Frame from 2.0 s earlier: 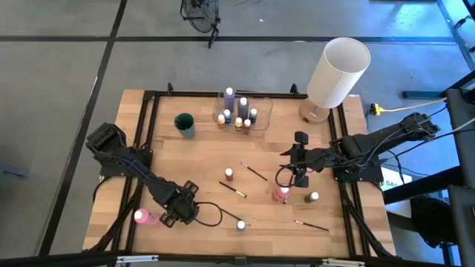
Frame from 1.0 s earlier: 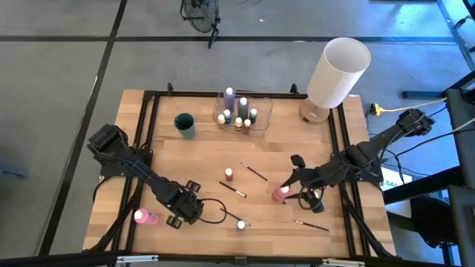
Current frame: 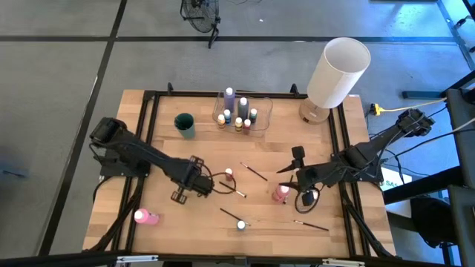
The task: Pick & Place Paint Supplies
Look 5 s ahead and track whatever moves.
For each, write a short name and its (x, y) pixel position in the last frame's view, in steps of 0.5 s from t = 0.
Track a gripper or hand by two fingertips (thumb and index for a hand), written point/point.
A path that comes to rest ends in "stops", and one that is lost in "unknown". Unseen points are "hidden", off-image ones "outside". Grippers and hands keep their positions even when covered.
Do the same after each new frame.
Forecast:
robot's left gripper: (191, 181)/(191, 181) (210, 147)/(210, 147) (195, 115)/(195, 115) (184, 109)/(184, 109) (181, 112)/(181, 112) (181, 114)/(183, 116) (180, 112)/(185, 117) (183, 108)/(190, 117) (192, 146)/(191, 157) (170, 181)/(170, 187) (162, 186)/(163, 190)
robot's right gripper: (279, 183)/(277, 173) (273, 170)/(273, 160) (272, 168)/(271, 158) (266, 163)/(266, 153) (263, 163)/(263, 153) (260, 157)/(261, 148) (259, 160)/(259, 150) (260, 160)/(259, 150) (260, 162)/(259, 152) (260, 162)/(260, 153) (256, 161)/(255, 151)

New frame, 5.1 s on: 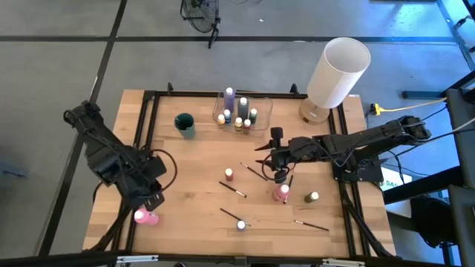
robot's left gripper: (161, 187)/(163, 190) (162, 187)/(163, 190) (162, 182)/(164, 187) (165, 179)/(166, 184) (164, 175)/(167, 187) (157, 180)/(161, 192) (149, 184)/(154, 197) (140, 202)/(149, 211) (134, 211)/(144, 220) stops
robot's right gripper: (255, 160)/(255, 150) (255, 160)/(255, 150) (255, 160)/(255, 150) (255, 160)/(255, 150) (256, 160)/(255, 150) (256, 158)/(256, 148) (255, 152)/(255, 143) (250, 144)/(250, 135) (247, 144)/(247, 134) stops

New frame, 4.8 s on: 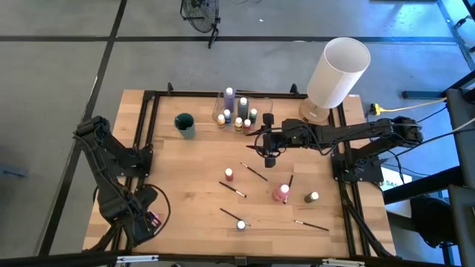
robot's left gripper: (135, 210)/(145, 219) (138, 209)/(147, 218) (132, 205)/(143, 214) (136, 203)/(147, 213) (137, 203)/(150, 214) (139, 208)/(152, 220) (137, 210)/(150, 222) (135, 211)/(148, 224) (137, 214)/(146, 223) (137, 214)/(144, 223) (151, 200)/(155, 210)
robot's right gripper: (246, 146)/(246, 136) (246, 146)/(246, 136) (246, 146)/(246, 136) (246, 146)/(246, 136) (246, 146)/(246, 136) (246, 146)/(246, 136) (246, 146)/(246, 136) (246, 146)/(246, 136) (246, 146)/(246, 136) (246, 148)/(245, 138) (250, 171)/(245, 161)

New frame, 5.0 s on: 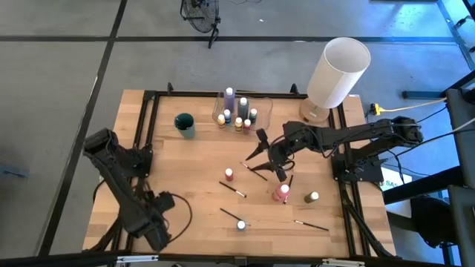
pink paint bottle: hidden hidden hidden hidden (219, 131) (227, 133) (234, 136) stops
robot's left gripper: (151, 200)/(155, 210) (164, 188)/(167, 199) (176, 168)/(177, 179) (191, 135)/(192, 146) (214, 123)/(213, 134) (227, 123)/(225, 134) (236, 131)/(233, 142) (236, 133)/(234, 144) (236, 133)/(234, 145) (236, 128)/(234, 141) (221, 110)/(220, 125)
robot's right gripper: (250, 171)/(245, 161) (252, 178)/(247, 168) (244, 155)/(244, 140) (243, 150)/(245, 131) (241, 147)/(243, 128) (235, 147)/(238, 128) (233, 144)/(237, 126) (236, 147)/(238, 132) (236, 145)/(238, 134) stops

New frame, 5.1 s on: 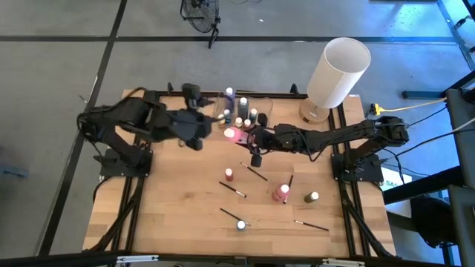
robot's left gripper: (215, 104)/(215, 119) (198, 104)/(200, 121) (214, 134)/(212, 149) (215, 140)/(215, 154) (215, 142)/(215, 156) (216, 152)/(213, 166) (215, 160)/(211, 173) (213, 168)/(207, 182) (212, 169)/(206, 184) (214, 166)/(205, 186) (214, 164)/(205, 185)

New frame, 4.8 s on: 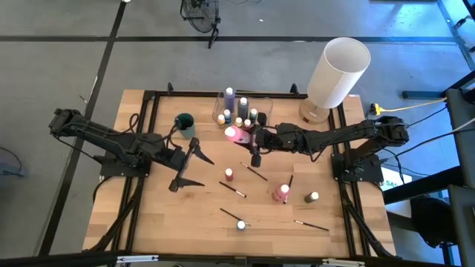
pink paint bottle: (238, 135) (240, 141) (240, 145) (239, 147) (237, 149) (236, 145) stops
hand on the left: outside outside outside outside (83, 93)/(81, 97) (62, 50)/(61, 53) outside outside outside outside outside
hand on the right: outside outside outside outside (106, 53)/(117, 62) (87, 42)/(94, 47) (70, 72)/(76, 77) (53, 102)/(57, 106) (40, 128)/(43, 132) (42, 139)/(45, 143) (42, 145)/(45, 148)
robot's left gripper: (214, 164)/(205, 185) (215, 141)/(215, 163) (215, 136)/(218, 157) (214, 130)/(220, 150) (214, 127)/(220, 147) (217, 132)/(219, 154) (227, 136)/(230, 159) (235, 132)/(238, 155) (238, 132)/(240, 153) (239, 135)/(241, 150) (241, 140)/(242, 151)
robot's right gripper: (234, 141)/(236, 132) (233, 147)/(233, 137) (233, 151)/(233, 141) (234, 153)/(233, 143) (231, 157)/(229, 147) (230, 153)/(228, 143) stops

